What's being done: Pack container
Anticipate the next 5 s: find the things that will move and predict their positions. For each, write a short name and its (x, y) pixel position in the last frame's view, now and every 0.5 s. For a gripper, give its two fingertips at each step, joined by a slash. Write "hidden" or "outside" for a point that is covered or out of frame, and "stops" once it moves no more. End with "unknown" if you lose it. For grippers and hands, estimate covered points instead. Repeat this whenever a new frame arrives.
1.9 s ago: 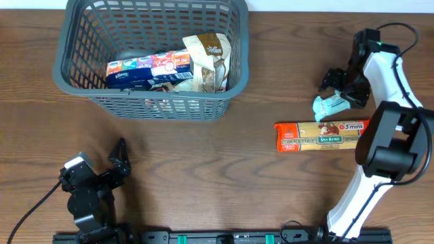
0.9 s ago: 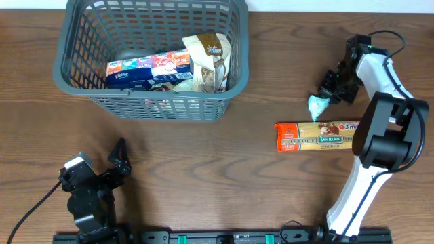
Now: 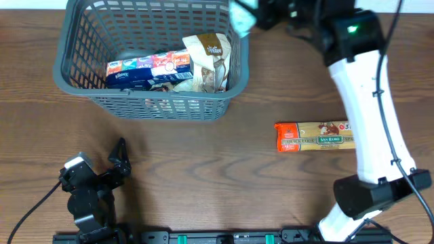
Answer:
small teal packet: (243, 16) (193, 43) (163, 58) stops
orange spaghetti pack: (327, 136) (327, 136) (327, 136) (327, 136) (327, 136) (327, 136) (327, 136) (327, 135) (324, 131) (316, 118) (282, 93)
right gripper: (240, 5)/(252, 18) (265, 17)/(272, 31) (285, 36)/(294, 55) (298, 66)/(316, 93) (312, 95)/(339, 131) (307, 113)/(332, 150) (309, 115)/(332, 155) (311, 116)/(331, 153) (315, 119)/(327, 144) (311, 112)/(322, 130) (276, 89)/(290, 100)

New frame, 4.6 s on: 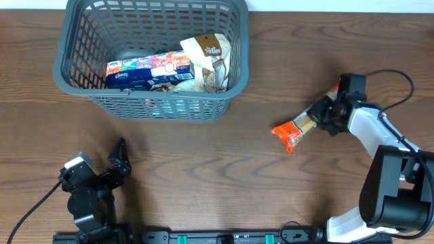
orange spaghetti pack: (314, 115) (274, 87) (234, 59) (194, 30) (167, 48) (146, 62) stops
left gripper: (81, 153)/(123, 138) (81, 153)/(123, 138) (81, 153)/(123, 138) (81, 153)/(123, 138) (81, 153)/(123, 138) (81, 153)/(123, 138) (81, 153)/(123, 138) (81, 153)/(123, 138) (85, 152)/(128, 137) (86, 144)/(136, 134) (60, 114)/(121, 111)
right gripper: (310, 110)/(321, 127) (268, 83)/(282, 93) (226, 56)/(242, 58) (184, 28)/(202, 24) (211, 24)/(228, 16) (235, 26)/(251, 9) (247, 49)/(258, 7) (259, 61)/(268, 20) (282, 89)/(301, 69) (286, 113)/(320, 105) (280, 120)/(320, 113)

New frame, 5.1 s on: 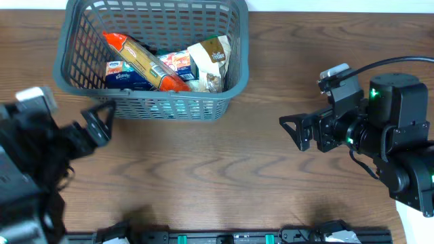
small teal packet: (163, 58) (163, 58) (165, 58) (174, 57) (183, 56) (191, 55) (199, 54) (207, 54) (213, 54) stops
orange spaghetti pack: (146, 62) (146, 62) (148, 62) (159, 62) (169, 61) (178, 61) (186, 60) (194, 59) (200, 59) stops
grey plastic basket: (151, 57) (151, 57) (155, 57) (169, 55) (182, 54) (195, 53) (205, 53) (215, 53) (222, 52) stops
Kleenex tissue multipack: (149, 70) (149, 70) (152, 70) (162, 69) (172, 68) (182, 67) (189, 66) (197, 66) (203, 65) stops
cream and brown pouch: (210, 64) (210, 64) (213, 64) (223, 61) (233, 58) (242, 55) (250, 54) (259, 54) (264, 53) stops
left gripper: (49, 102)/(113, 101) (27, 74)/(73, 77) (18, 52)/(49, 59) (49, 51)/(69, 59) (79, 49)/(89, 59) (100, 49)/(105, 61) (94, 54)/(108, 64) (87, 59)/(111, 68) (83, 63)/(114, 71) (84, 65)/(115, 74) (84, 65)/(116, 75)
right gripper: (279, 120)/(320, 113) (279, 120)/(320, 113) (279, 120)/(320, 113) (279, 120)/(320, 113) (279, 120)/(320, 113) (280, 118)/(320, 111) (284, 110)/(321, 102) (288, 103)/(321, 93) (290, 93)/(318, 78) (289, 77)/(303, 46) (289, 65)/(298, 31)

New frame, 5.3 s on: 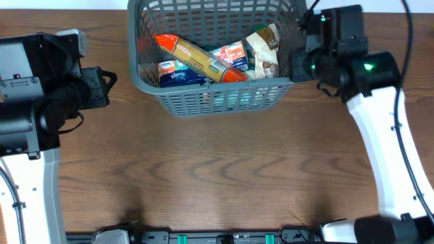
small teal packet: (213, 54) (214, 55) (219, 57) (223, 59) stops
orange spaghetti pack: (200, 59) (202, 60) (206, 63) (209, 65) stops
grey plastic basket: (222, 52) (223, 54) (227, 56) (230, 58) stops
Kleenex tissue multipack: (203, 65) (204, 66) (208, 69) (211, 71) stops
cream and brown pouch: (264, 53) (266, 55) (270, 60) (274, 65) stops
left gripper: (84, 65)/(116, 75) (84, 74)/(119, 84) (84, 100)/(128, 111) (84, 127)/(137, 138) (88, 143)/(147, 156) (96, 150)/(157, 166) (104, 157)/(167, 177) (114, 158)/(169, 173) (120, 145)/(171, 155) (122, 141)/(170, 150) (122, 141)/(170, 150)
right gripper: (289, 60)/(298, 26) (292, 71)/(304, 45) (309, 105)/(332, 89) (326, 139)/(361, 133) (331, 166)/(373, 167) (326, 187)/(370, 192) (322, 208)/(368, 217) stops

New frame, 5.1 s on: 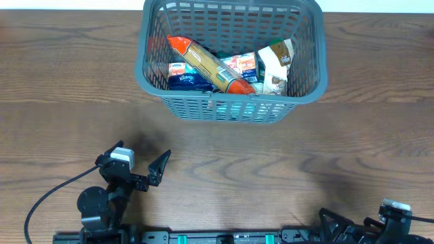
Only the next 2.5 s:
right gripper: (321, 209)/(366, 219) (315, 173)/(362, 177) (300, 154)/(345, 155) (281, 149)/(322, 147) stops

